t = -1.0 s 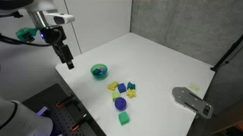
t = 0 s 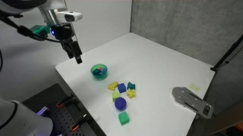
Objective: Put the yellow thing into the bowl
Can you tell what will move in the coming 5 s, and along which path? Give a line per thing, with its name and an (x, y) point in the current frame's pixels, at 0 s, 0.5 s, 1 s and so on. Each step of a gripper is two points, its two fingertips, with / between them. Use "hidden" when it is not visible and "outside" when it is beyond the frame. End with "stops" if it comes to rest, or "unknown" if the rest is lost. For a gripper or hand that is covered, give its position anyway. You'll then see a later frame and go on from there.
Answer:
gripper: (80, 64)/(72, 59) (96, 60)/(88, 54) (115, 64)/(108, 57) (128, 76)/(121, 69) (133, 86)/(127, 78) (135, 92)/(130, 84) (133, 95)/(129, 87) (131, 96)/(128, 91) (132, 94)/(130, 91) (133, 93)/(130, 90) (133, 91)/(133, 91)

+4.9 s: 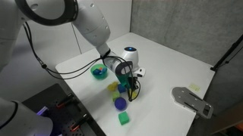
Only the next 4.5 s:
yellow spiky toy: (133, 94) (134, 88) (130, 72) (116, 63) (103, 61) (99, 63) (97, 65) stops
gripper: (133, 91)/(133, 91) (135, 85)/(135, 85) (130, 68)/(130, 68) (115, 59)/(115, 59) (102, 58)/(102, 57) (99, 60)/(99, 60) (98, 63)/(97, 62) (103, 65)/(98, 60) (113, 65)/(106, 60) (119, 63)/(112, 57)

